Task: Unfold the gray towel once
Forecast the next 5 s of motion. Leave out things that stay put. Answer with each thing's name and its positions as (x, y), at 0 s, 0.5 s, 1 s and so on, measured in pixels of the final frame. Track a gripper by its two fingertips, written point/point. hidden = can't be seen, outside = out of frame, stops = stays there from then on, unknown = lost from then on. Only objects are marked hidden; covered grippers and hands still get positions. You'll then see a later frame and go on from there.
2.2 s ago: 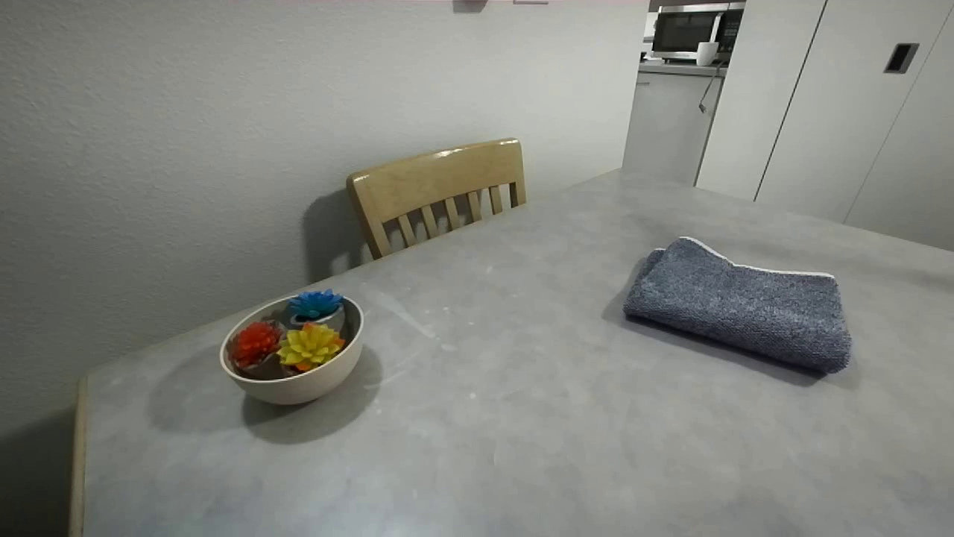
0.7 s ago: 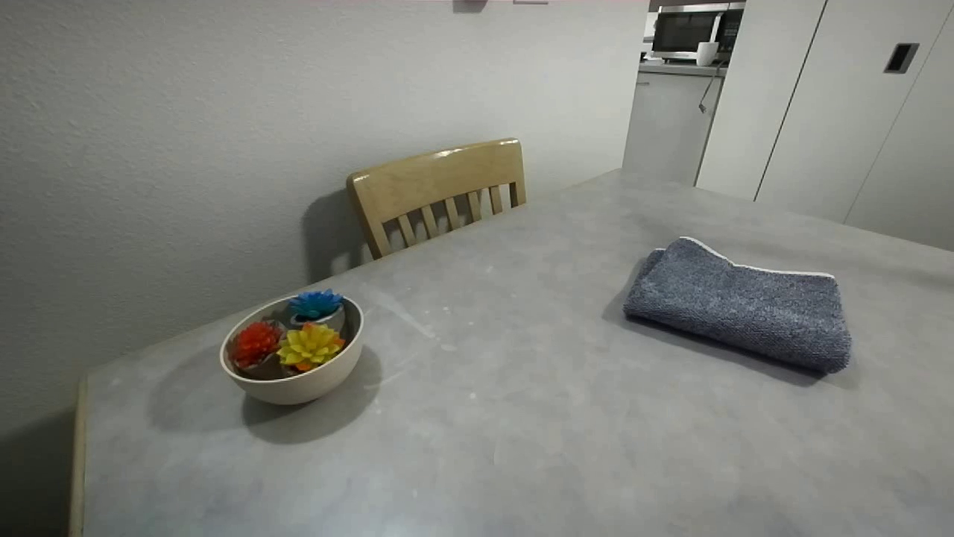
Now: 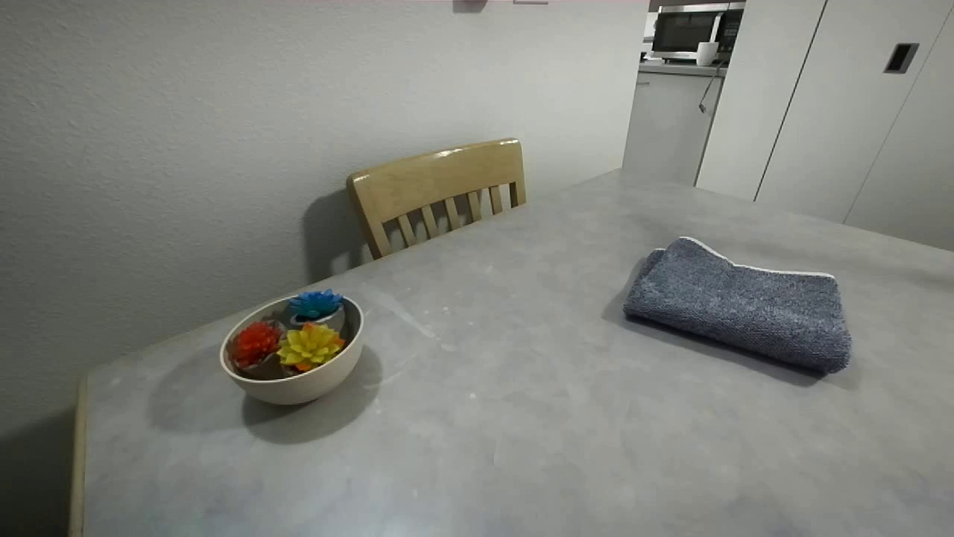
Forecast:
black robot gripper: outside outside outside outside (891, 43)/(932, 39) (872, 25)/(912, 24) (856, 14)/(896, 15) (860, 46)/(905, 39) (857, 48)/(903, 39) (856, 69)/(897, 63) (879, 96)/(893, 90)

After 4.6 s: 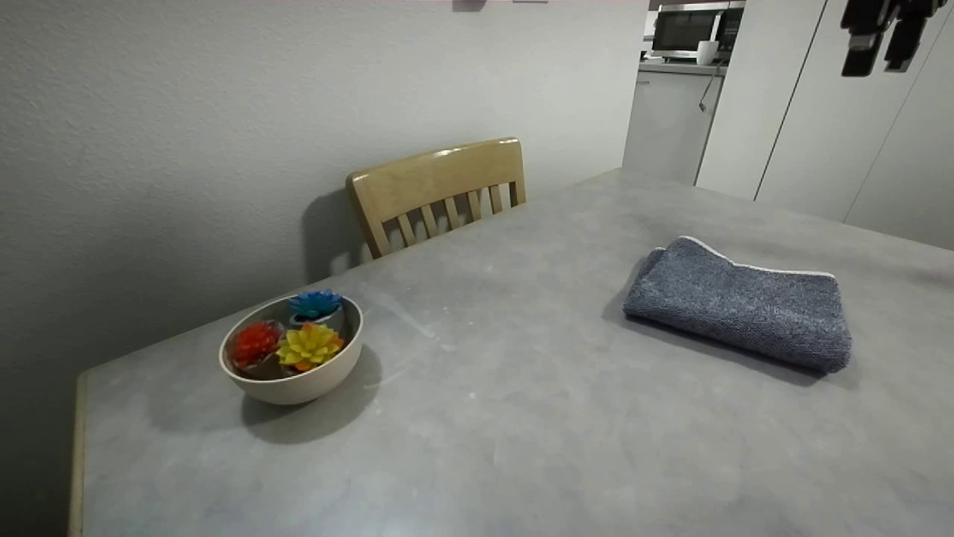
black robot gripper: (856, 75)/(896, 69) (885, 101)/(892, 95) (882, 112)/(886, 106) (865, 118)/(886, 121) (843, 131)/(873, 134) (810, 157)/(839, 152) (797, 184)/(826, 176) (779, 199)/(796, 183) (759, 211)/(765, 192) (758, 226)/(758, 205) (758, 242)/(755, 222)

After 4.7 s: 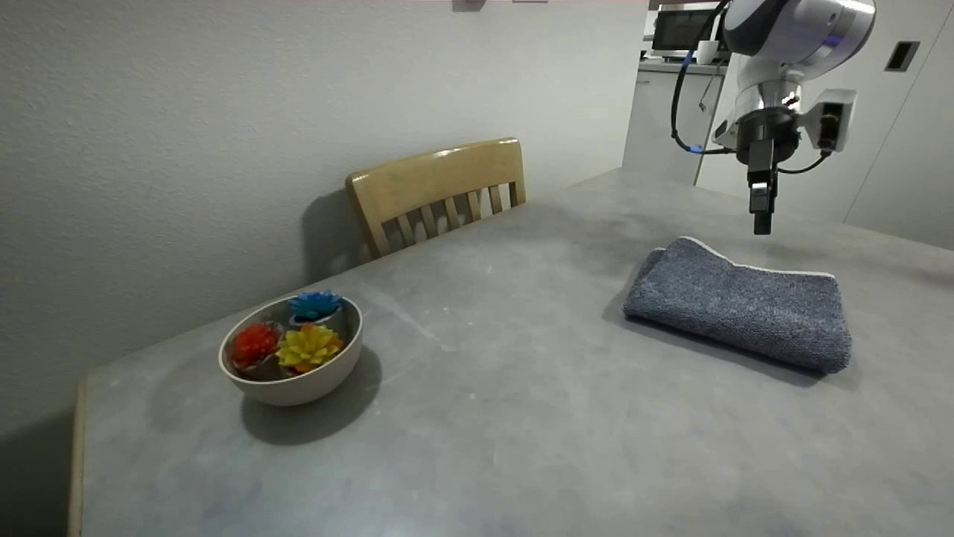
black robot gripper: (762, 233)/(760, 212) (755, 250)/(750, 232) (749, 267)/(739, 251) (741, 273)/(729, 259) (740, 272)/(729, 258) (739, 270)/(726, 261) (738, 269)/(726, 269) (733, 267)/(714, 264) (728, 264)/(708, 261) (723, 262)/(709, 261) (718, 259)/(709, 261)

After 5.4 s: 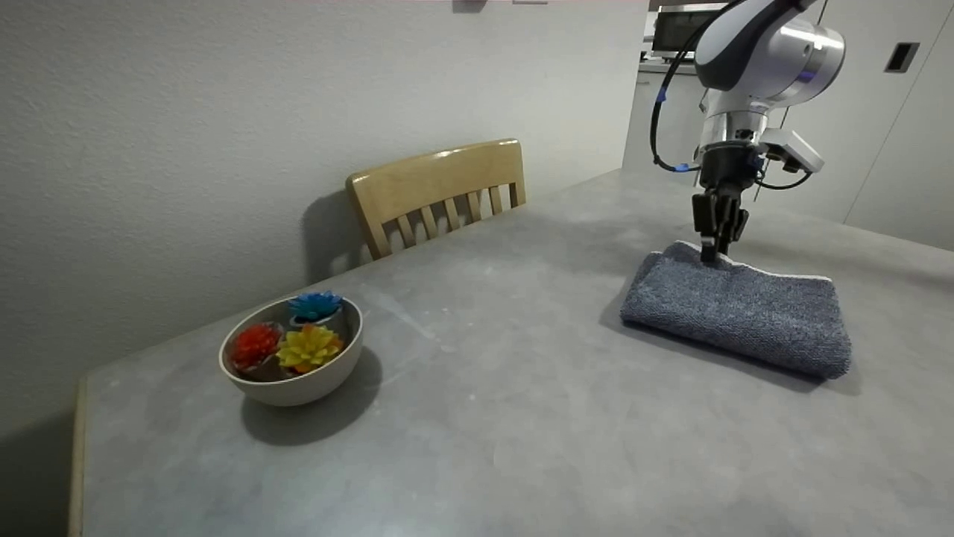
gray towel: (736, 309) (736, 309) (736, 309) (736, 310) (741, 318) (741, 330) (737, 337) (728, 328) (725, 322) (718, 329) (719, 350)
black robot gripper: (717, 260)/(710, 263) (724, 261)/(711, 266) (728, 263)/(714, 269) (727, 266)/(718, 271) (734, 269)/(730, 274) (728, 277)/(723, 281) (716, 279)/(710, 283) (712, 261)/(707, 265) (713, 252)/(706, 255) (701, 268)/(694, 272) (690, 302)/(683, 306)

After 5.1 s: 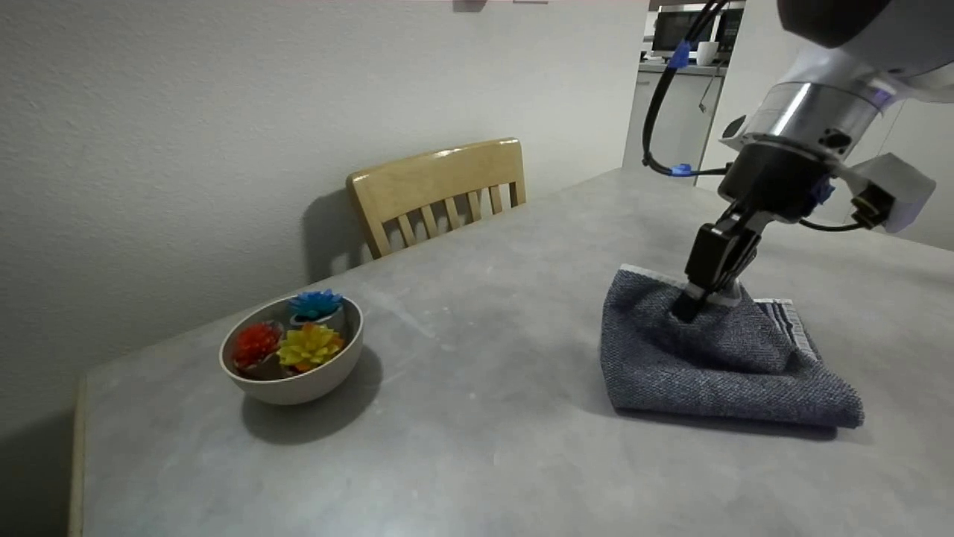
gray towel: (720, 358) (720, 366) (690, 374) (662, 375) (634, 376) (634, 388) (662, 412) (662, 423) (641, 452) (656, 458) (662, 456)
black robot gripper: (687, 313)/(680, 318) (672, 401)/(664, 409) (620, 416)/(611, 424) (575, 394)/(565, 401) (529, 371)/(519, 377) (536, 399)/(526, 405) (588, 433)/(577, 441) (600, 438)/(588, 446) (610, 536)/(593, 536) outside outside

